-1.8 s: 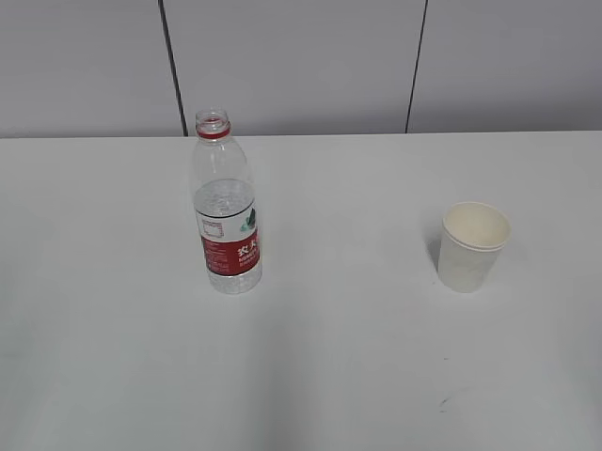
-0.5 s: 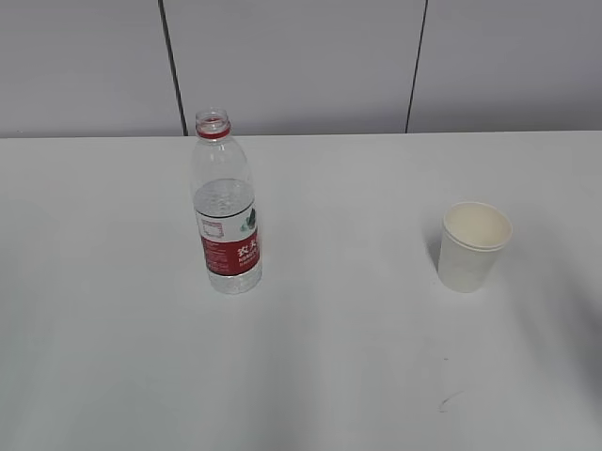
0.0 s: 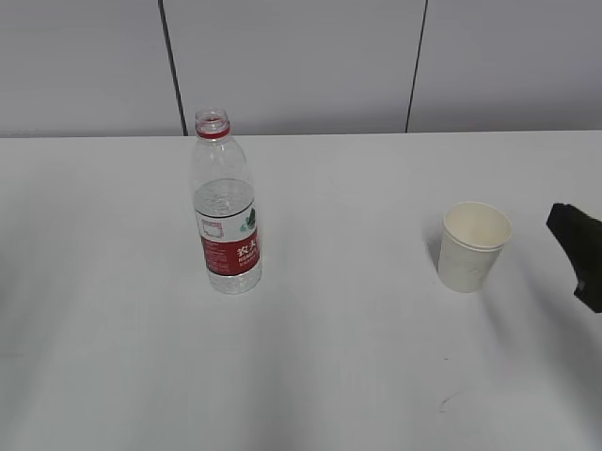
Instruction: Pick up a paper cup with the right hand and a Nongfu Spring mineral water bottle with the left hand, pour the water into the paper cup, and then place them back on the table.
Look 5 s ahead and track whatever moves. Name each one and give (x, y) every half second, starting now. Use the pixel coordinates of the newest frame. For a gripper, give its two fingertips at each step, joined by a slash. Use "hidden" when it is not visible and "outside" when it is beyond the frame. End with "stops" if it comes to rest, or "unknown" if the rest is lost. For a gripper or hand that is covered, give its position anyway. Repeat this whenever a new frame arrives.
white paper cup: (472, 246) (472, 246) (472, 246) (472, 246) (472, 246) (472, 246) (472, 246) (469, 245) (464, 242) (457, 241) (454, 242)
robot's left gripper: outside outside outside outside outside/(11, 198) (29, 175)/(69, 181) (39, 175)/(79, 180) (55, 182)/(94, 187) (57, 183)/(95, 189) (108, 211)/(142, 225) (136, 234)/(170, 251)
robot's right gripper: (558, 212)/outside (517, 309)/(561, 304) (512, 323)/(556, 317) (513, 321)/(557, 317) (506, 340)/(548, 336) (498, 326)/(544, 322) (476, 286)/(527, 281) (456, 258)/(504, 253) (434, 250)/(478, 242) (433, 247)/(469, 239) (431, 248)/(466, 240)

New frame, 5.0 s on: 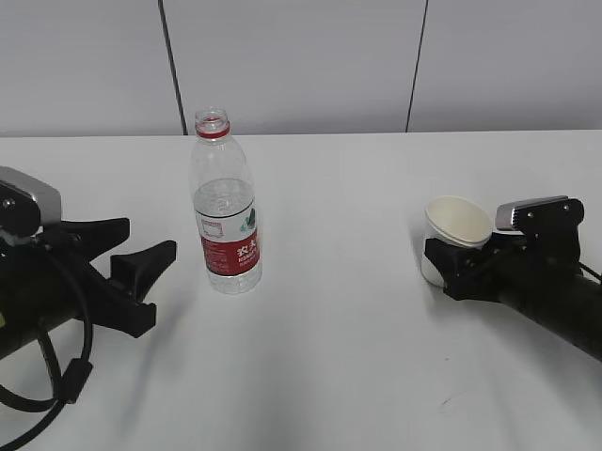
clear water bottle with red label: (227, 207) (227, 207) (226, 206) (224, 202) (221, 194) (205, 183) (184, 174) (176, 167) (174, 160) (173, 153) (171, 149)
white paper cup: (454, 241) (451, 243) (448, 244) (430, 255) (381, 278) (326, 287) (292, 274) (284, 259) (285, 250) (286, 241) (285, 240)
robot's left gripper: (133, 233)/(166, 249) (177, 240)/(220, 262) (214, 195)/(253, 211) (233, 194)/(255, 204) (235, 192)/(255, 203) (214, 167)/(233, 186) (199, 152)/(215, 176) (185, 133)/(197, 160) (185, 124)/(195, 152) stops
robot's right gripper: (432, 248)/(466, 240) (425, 252)/(459, 243) (425, 252)/(459, 243) (415, 260)/(447, 247) (358, 293)/(381, 268) (313, 305)/(334, 277) (275, 290)/(293, 261) (268, 272)/(285, 242) (269, 253)/(289, 225) (270, 251)/(290, 225) (269, 257)/(288, 230)

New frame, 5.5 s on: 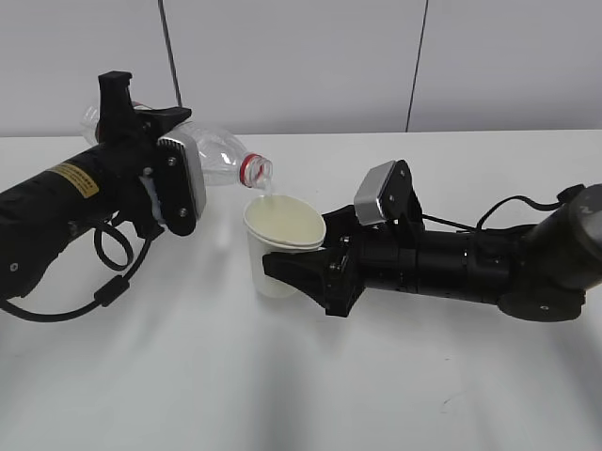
clear water bottle with red label: (170, 147) (170, 145) (169, 144) (169, 143) (168, 142) (167, 141) (165, 140) (164, 139) (161, 136) (158, 136) (144, 134)
white paper cup: (283, 245) (283, 246) (284, 249) (284, 251) (284, 252) (284, 253) (284, 254) (284, 255) (285, 253) (286, 248) (298, 235)
robot's left gripper: (187, 117)/(192, 145) (187, 115)/(192, 142) (187, 114)/(191, 142) (187, 113)/(191, 140) (186, 111)/(190, 139) (184, 110)/(189, 138) (183, 109)/(188, 137) (182, 109)/(187, 136) (175, 107)/(181, 135) (172, 107)/(182, 135) (147, 113)/(171, 133)
robot's right gripper: (269, 260)/(288, 232) (269, 260)/(287, 233) (270, 262)/(288, 235) (271, 265)/(290, 238) (271, 265)/(290, 238) (271, 267)/(289, 239) (271, 267)/(289, 240) (271, 268)/(289, 240) (271, 268)/(289, 240) (273, 261)/(292, 235) (284, 246)/(306, 225)

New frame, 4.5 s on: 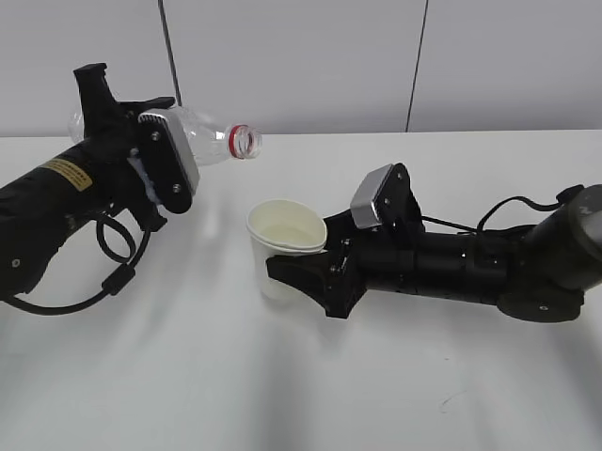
clear water bottle with red label: (159, 136) (145, 134) (147, 142) (149, 147) (150, 150) (151, 154) (151, 158) (151, 159) (151, 158) (151, 156) (152, 151)
white paper cup: (286, 249) (298, 235) (321, 216) (361, 203) (392, 192) (399, 195) (406, 197) stops
robot's left gripper: (172, 107)/(182, 135) (148, 112)/(171, 132) (143, 133)/(169, 145) (145, 138)/(171, 150) (146, 143)/(172, 154) (149, 150)/(174, 160) (149, 150)/(174, 161) (149, 151)/(175, 161) (149, 151)/(175, 161) (149, 152)/(175, 161) (153, 138)/(178, 145)
robot's right gripper: (273, 262)/(292, 235) (283, 247)/(306, 225) (304, 223)/(331, 208) (341, 208)/(372, 198) (374, 197)/(408, 190) (384, 204)/(419, 198) (385, 204)/(420, 198) (382, 204)/(424, 198) (385, 214)/(427, 208) (393, 210)/(437, 203) (410, 225)/(455, 218)

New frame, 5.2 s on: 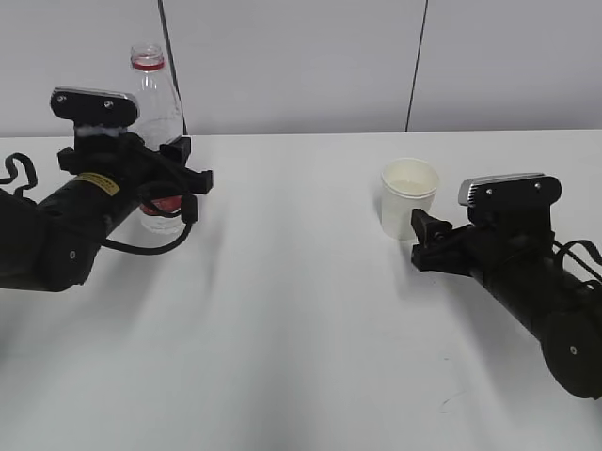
clear water bottle with red label: (157, 145) (158, 159) (158, 166) stops
robot's left gripper: (161, 139)/(186, 143) (164, 160)/(188, 163) (153, 170)/(196, 174) (146, 150)/(192, 154) (125, 132)/(174, 138) (117, 109)/(168, 113) (96, 72)/(151, 77) (56, 75)/(112, 82) outside/(48, 181) outside outside
robot's right gripper: (417, 219)/(464, 212) (423, 222)/(471, 215) (424, 221)/(471, 215) (432, 237)/(480, 230) (446, 214)/(497, 207) (455, 186)/(508, 180) (469, 165)/(525, 161) (451, 126)/(507, 120) (439, 141)/(494, 134) (497, 222)/(557, 209) (560, 257)/outside

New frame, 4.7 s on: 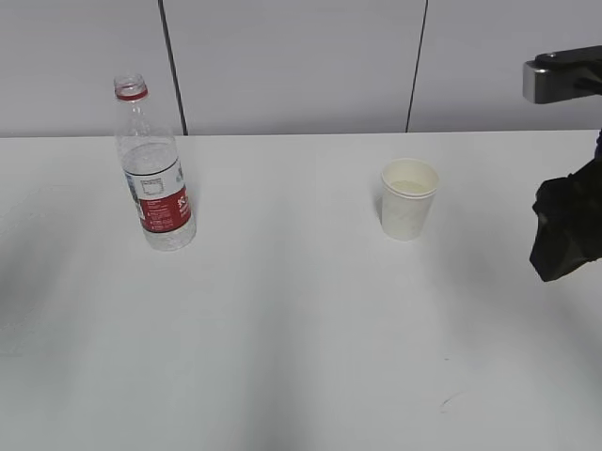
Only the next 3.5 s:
robot's right gripper: (545, 260)/outside (571, 293)/outside outside outside stops

